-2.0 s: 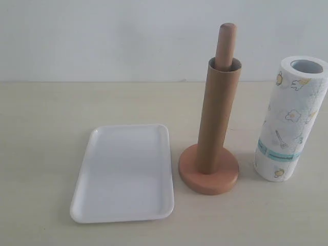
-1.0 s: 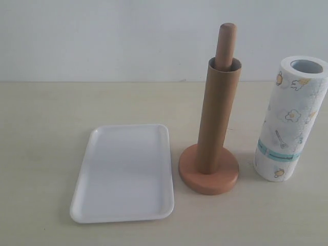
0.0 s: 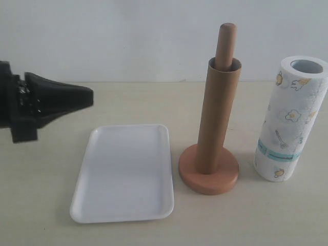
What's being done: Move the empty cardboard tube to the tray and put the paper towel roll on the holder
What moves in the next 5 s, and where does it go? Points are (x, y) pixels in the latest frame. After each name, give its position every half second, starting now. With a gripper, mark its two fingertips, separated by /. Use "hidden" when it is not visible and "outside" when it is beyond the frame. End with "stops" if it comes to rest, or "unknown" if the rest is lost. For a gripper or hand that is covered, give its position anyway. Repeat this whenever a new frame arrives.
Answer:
brown cardboard tube: (217, 117) (217, 117) (217, 117) (217, 117) (217, 117) (217, 117) (217, 117) (217, 102) (218, 63) (218, 28) (223, 10)
robot's left gripper: (94, 98)/(95, 99) (134, 92)/(151, 117) (175, 92)/(194, 115) (197, 115)/(215, 143) (201, 108)/(219, 135) (212, 107)/(231, 135) (214, 110)/(228, 130) (215, 101)/(230, 120) (216, 53)/(235, 71) outside/(238, 16) outside

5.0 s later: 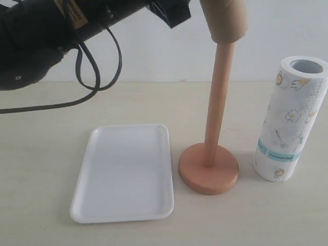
brown cardboard tube: (223, 10) (191, 6) (114, 18) (60, 61) (103, 125) (115, 148) (117, 155) (116, 157) (117, 157) (121, 158) (118, 160)
robot's left gripper: outside outside outside (50, 31)/(84, 35) (93, 122)/(120, 123) (107, 143)/(131, 142) (111, 149)/(135, 147) (110, 150)/(134, 149) (105, 150)/(138, 150) (100, 153)/(135, 154) (100, 160)/(129, 160)

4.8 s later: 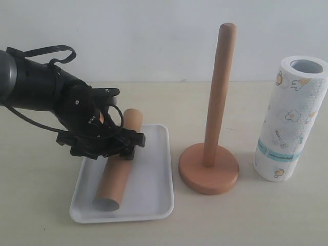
robot's left gripper: (99, 155)/(132, 156) (101, 161)/(130, 159) (98, 137)/(129, 137) (79, 154)/(81, 155) (34, 148)/(36, 148) (12, 134)/(14, 134) (12, 134)/(14, 134) outside outside outside outside

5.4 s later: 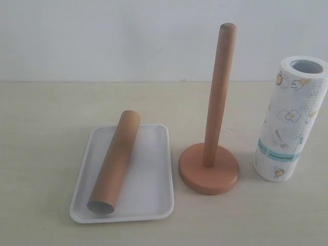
robot's right gripper: outside outside outside outside outside outside outside outside (305, 121)/outside (295, 125)/outside (282, 131)/outside

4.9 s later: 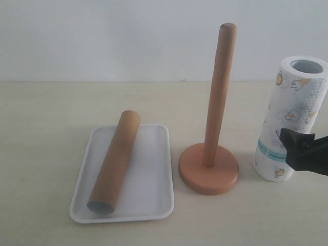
white printed paper towel roll: (290, 119) (290, 119) (290, 119) (290, 119) (291, 119) (292, 119) (301, 77) (309, 35) (315, 9) hidden hidden
robot's right gripper: (283, 132)/outside (279, 128)/outside (277, 121)/outside (267, 123)/(319, 118) (259, 121)/(308, 117) (268, 122)/(307, 120) (275, 101)/(316, 99) (312, 6)/outside outside stops

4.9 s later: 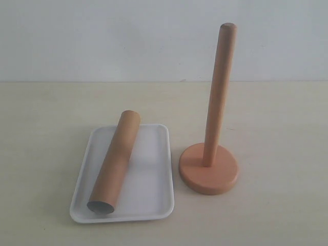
white printed paper towel roll: hidden (222, 6) (231, 13) (231, 29) (231, 46) (226, 64) (225, 83) (224, 95) (223, 112) (223, 116) (223, 116)
wooden paper towel holder: (214, 124) (214, 124) (214, 124) (219, 125) (223, 127) (222, 124) (221, 124) (220, 125) (221, 128) stops
robot's right gripper: outside outside outside (219, 11)/(262, 5) (207, 36)/(249, 29) (198, 65)/(236, 61) (197, 87)/(236, 82) (200, 102)/(237, 95) (196, 101)/(239, 92) (198, 88)/(242, 80) (219, 38)/(271, 33)

